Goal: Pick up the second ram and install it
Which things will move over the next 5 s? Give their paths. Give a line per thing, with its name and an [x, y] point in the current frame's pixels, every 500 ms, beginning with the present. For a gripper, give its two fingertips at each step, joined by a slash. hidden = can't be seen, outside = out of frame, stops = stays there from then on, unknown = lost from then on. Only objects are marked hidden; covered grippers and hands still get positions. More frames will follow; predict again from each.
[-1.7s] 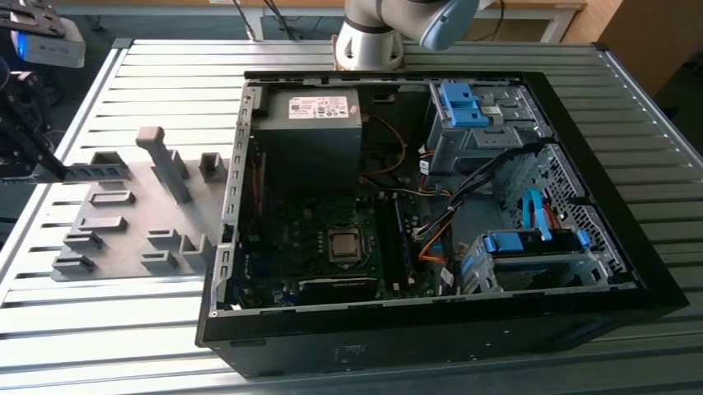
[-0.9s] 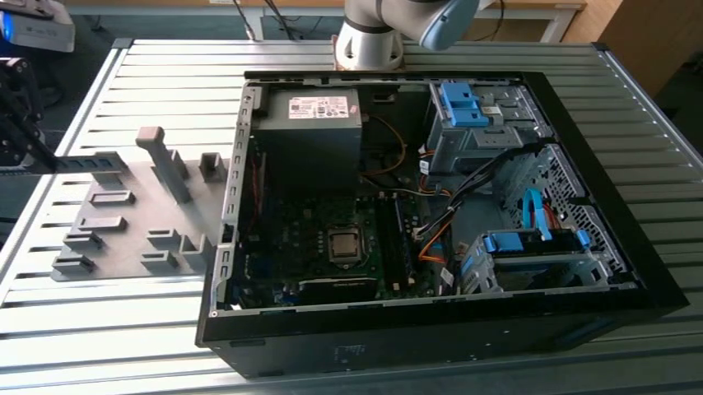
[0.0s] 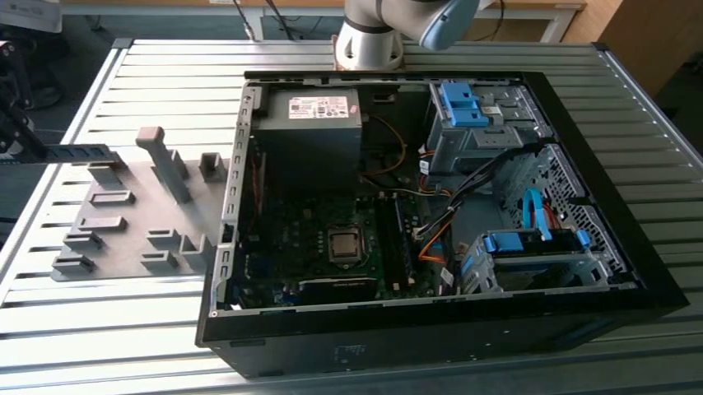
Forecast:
blue RAM stick: [43, 155] [38, 149] [34, 144] [29, 139] [25, 134] [28, 132] [47, 132] [73, 132] [98, 131] [120, 130] [140, 130]
gripper: [42, 158]/[40, 162] [36, 152]/[34, 156] [30, 146]/[28, 149] [24, 140]/[23, 143] [21, 137]/[19, 140] [21, 136]/[20, 140] [41, 136]/[40, 140] [66, 136]/[65, 139] [91, 135]/[90, 139] [114, 135]/[113, 138] [135, 135]/[134, 138]

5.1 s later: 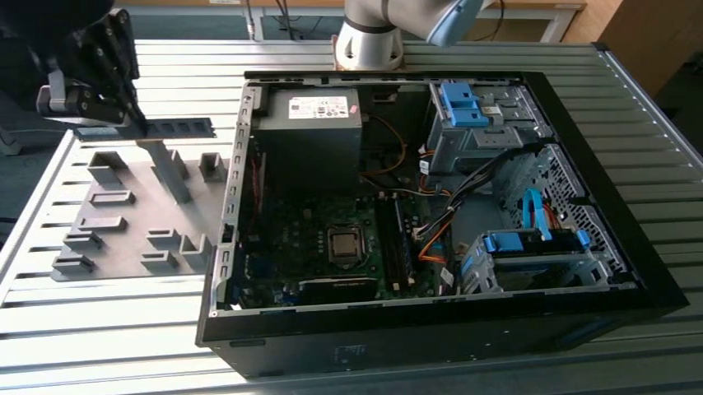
blue RAM stick: [144, 129] [146, 129] [151, 129] [161, 129] [170, 129] [180, 129] [192, 128] [209, 128] [226, 127] [241, 127] [257, 127]
gripper: [138, 135]/[137, 138] [142, 135]/[141, 138] [144, 134]/[143, 138] [150, 134]/[149, 138] [160, 134]/[159, 137] [173, 134]/[172, 137] [188, 134]/[187, 137] [203, 134]/[203, 137] [220, 133]/[219, 136] [235, 133]/[235, 136] [250, 133]/[250, 136]

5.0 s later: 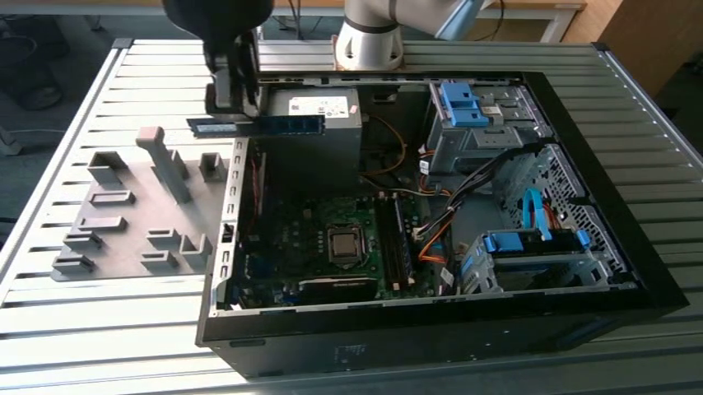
blue RAM stick: [257, 127] [271, 126] [282, 126] [290, 126] [302, 126] [313, 125] [325, 125] [337, 125] [348, 124] [360, 124] [370, 124]
gripper: [250, 133]/[250, 136] [264, 132]/[264, 135] [275, 132]/[275, 135] [283, 132]/[283, 135] [294, 132]/[294, 135] [306, 132]/[306, 135] [317, 131]/[317, 134] [328, 131]/[328, 134] [339, 131]/[340, 134] [351, 131]/[351, 134] [362, 130]/[362, 133]

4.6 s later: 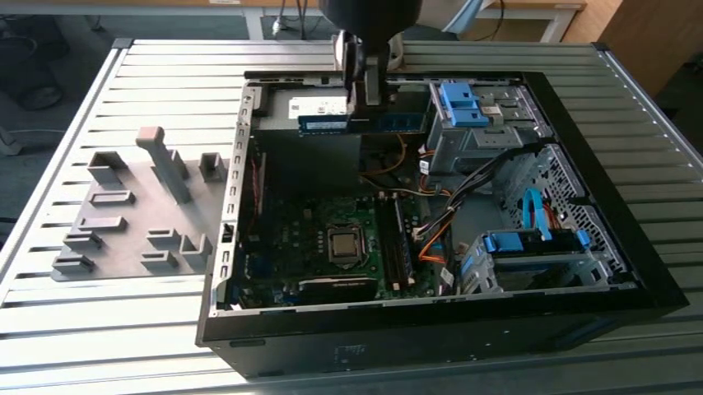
blue RAM stick: [362, 124] [372, 124] [382, 124] [391, 124] [401, 124] stops
gripper: [353, 131]/[353, 134] [364, 130]/[364, 133] [376, 130]/[376, 133] [388, 130]/[388, 133] [392, 130]/[393, 133] stops

